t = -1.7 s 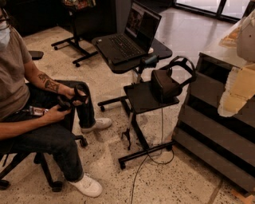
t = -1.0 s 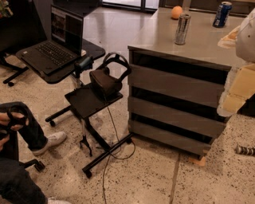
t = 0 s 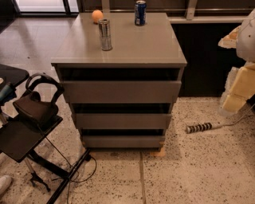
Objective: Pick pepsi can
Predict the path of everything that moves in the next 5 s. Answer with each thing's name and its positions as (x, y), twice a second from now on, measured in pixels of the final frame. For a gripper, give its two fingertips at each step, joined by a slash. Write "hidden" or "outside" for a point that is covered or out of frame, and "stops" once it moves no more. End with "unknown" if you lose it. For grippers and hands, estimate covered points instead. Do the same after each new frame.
blue pepsi can: (140, 14) (141, 18) (142, 23) (143, 29) (145, 36) (146, 42) (147, 44) stops
robot gripper: (222, 114)/(220, 44) (223, 114)/(220, 44) (223, 114)/(221, 44) (223, 114)/(221, 44) (223, 114)/(220, 44) (221, 112)/(219, 43) (216, 106)/(217, 40) (208, 96)/(212, 36) (194, 81)/(202, 30) (180, 66)/(193, 24) (171, 59)/(187, 22)

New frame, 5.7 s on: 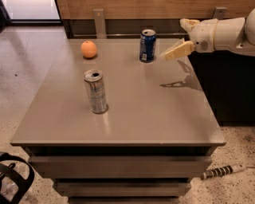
blue pepsi can: (148, 46) (148, 46) (148, 46) (148, 46) (148, 46) (148, 46) (148, 46) (147, 47) (144, 47) (143, 48) (143, 46)
robot gripper: (162, 57)/(181, 22) (153, 59)/(175, 27) (153, 58)/(174, 27) (149, 57)/(170, 29) (145, 57)/(166, 31) (141, 56)/(162, 33) (137, 55)/(158, 37) (136, 53)/(151, 40) (137, 51)/(145, 42) (135, 51)/(144, 42) (135, 49)/(143, 41)

